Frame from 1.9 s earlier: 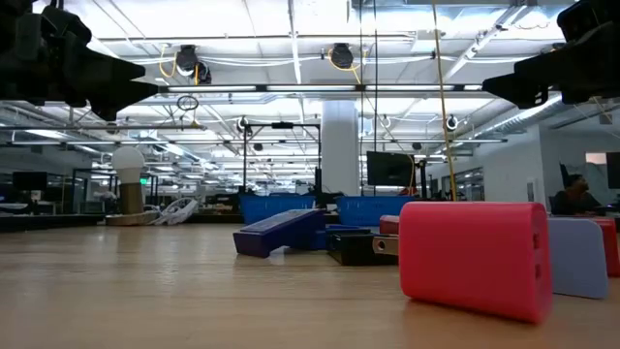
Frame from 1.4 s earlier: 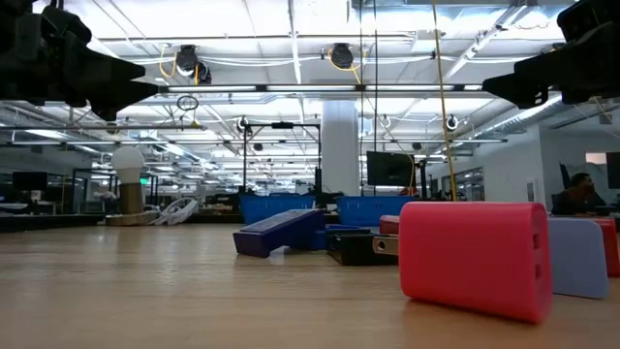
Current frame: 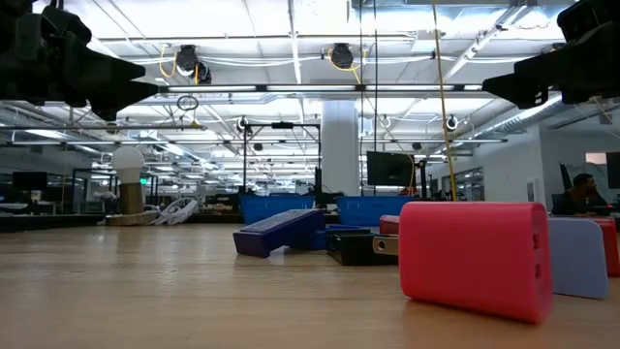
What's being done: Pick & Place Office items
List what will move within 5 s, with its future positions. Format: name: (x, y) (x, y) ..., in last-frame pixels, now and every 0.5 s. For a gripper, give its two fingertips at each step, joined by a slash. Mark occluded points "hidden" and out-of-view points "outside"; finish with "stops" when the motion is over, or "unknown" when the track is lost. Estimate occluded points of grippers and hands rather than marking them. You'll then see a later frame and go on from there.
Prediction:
robot's right gripper: (510, 51)/(482, 69) (510, 51)/(482, 69) (510, 51)/(482, 69) (510, 51)/(482, 69) outside/(482, 46) (495, 14)/(475, 65) (470, 76)/(471, 122) (466, 86)/(468, 134) outside/(449, 50) (451, 19)/(431, 80) (478, 143)/(474, 151)

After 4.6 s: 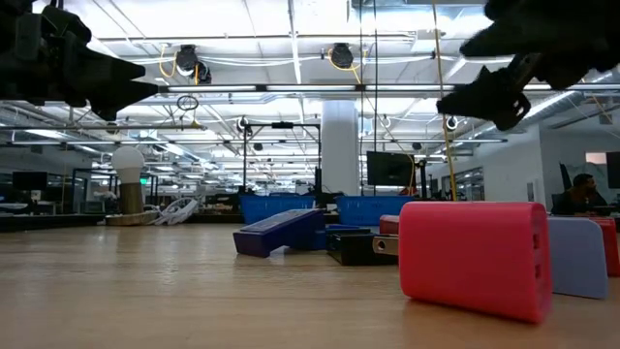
green and white charger: hidden hidden hidden hidden hidden hidden hidden hidden (497, 202) (463, 180) (437, 160)
robot's right gripper: (447, 41)/(431, 92) (486, 160)/(480, 165) (515, 201)/(503, 196) (528, 206)/(498, 196) (536, 221)/(499, 213) (530, 227)/(504, 220) (514, 222)/(498, 218) (512, 221)/(498, 218) (504, 198)/(490, 197) (463, 169)/(453, 169) (436, 156)/(429, 159)

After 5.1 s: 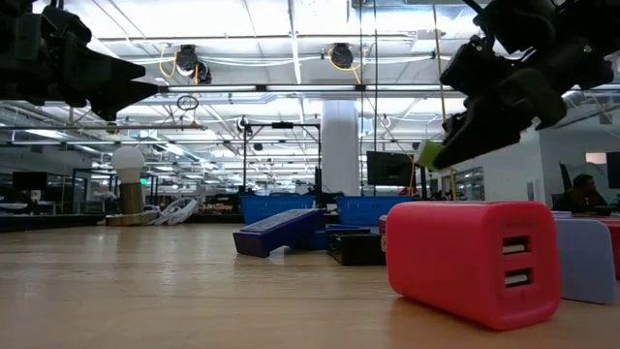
green and white charger: (432, 156) (417, 130) (402, 103) (386, 96) (369, 118) (360, 141) (365, 165) (373, 175) (381, 183) stops
robot's right gripper: (430, 148)/(424, 151) (417, 135)/(411, 140) (395, 94)/(390, 102) (375, 100)/(374, 107) (361, 135)/(365, 139) (360, 126)/(365, 128) (363, 160)/(369, 161) (388, 181)/(395, 181) stops

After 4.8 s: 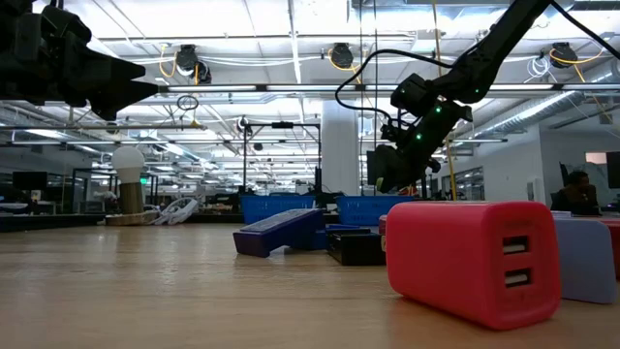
robot's right gripper: (388, 184)/(396, 183) (385, 182)/(394, 181) (360, 170)/(369, 171) (333, 160)/(340, 161) (318, 146)/(322, 150) (325, 114)/(321, 123) (373, 50)/(361, 87) outside outside (454, 92)/(458, 104) (533, 222)/(535, 215)

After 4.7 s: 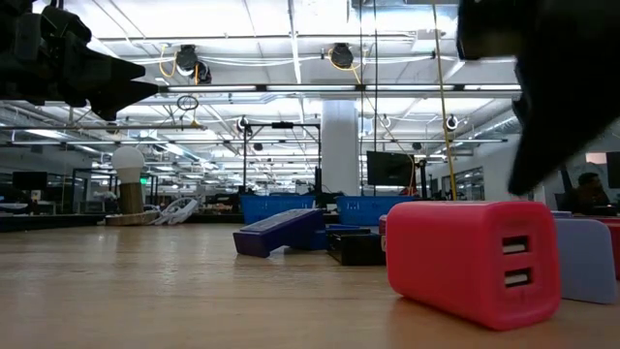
small dark office item: hidden hidden hidden hidden hidden hidden hidden (487, 185) (458, 182) (423, 176) (396, 163)
robot's right gripper: (496, 163)/(497, 166) (535, 226)/(538, 220) (529, 227)/(518, 219) (526, 226)/(517, 220) (523, 225)/(516, 220) (520, 224)/(512, 219) (515, 222)/(508, 217) (491, 196)/(489, 192) (432, 154)/(435, 150) (413, 173)/(417, 172) (394, 163)/(397, 165)

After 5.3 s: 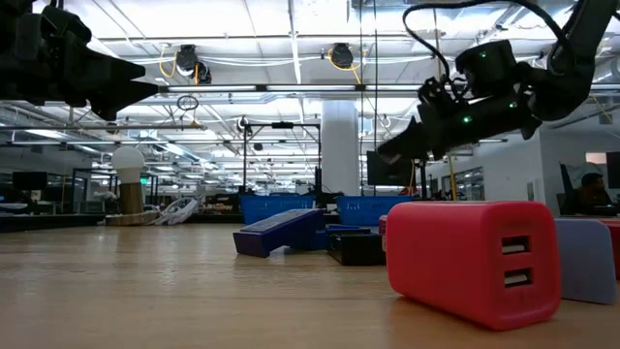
small dark office item: (389, 152) (377, 161) (364, 170) (353, 178) (352, 184) (351, 186) (351, 186) hidden hidden hidden hidden
robot's right gripper: (382, 144)/(385, 146) (368, 147)/(374, 148) (366, 151)/(373, 152) (354, 175)/(360, 176) (353, 183)/(358, 183) (352, 183)/(358, 183) (352, 182)/(357, 183) (350, 182)/(358, 183) (347, 173)/(356, 173) (323, 77)/(323, 87) outside

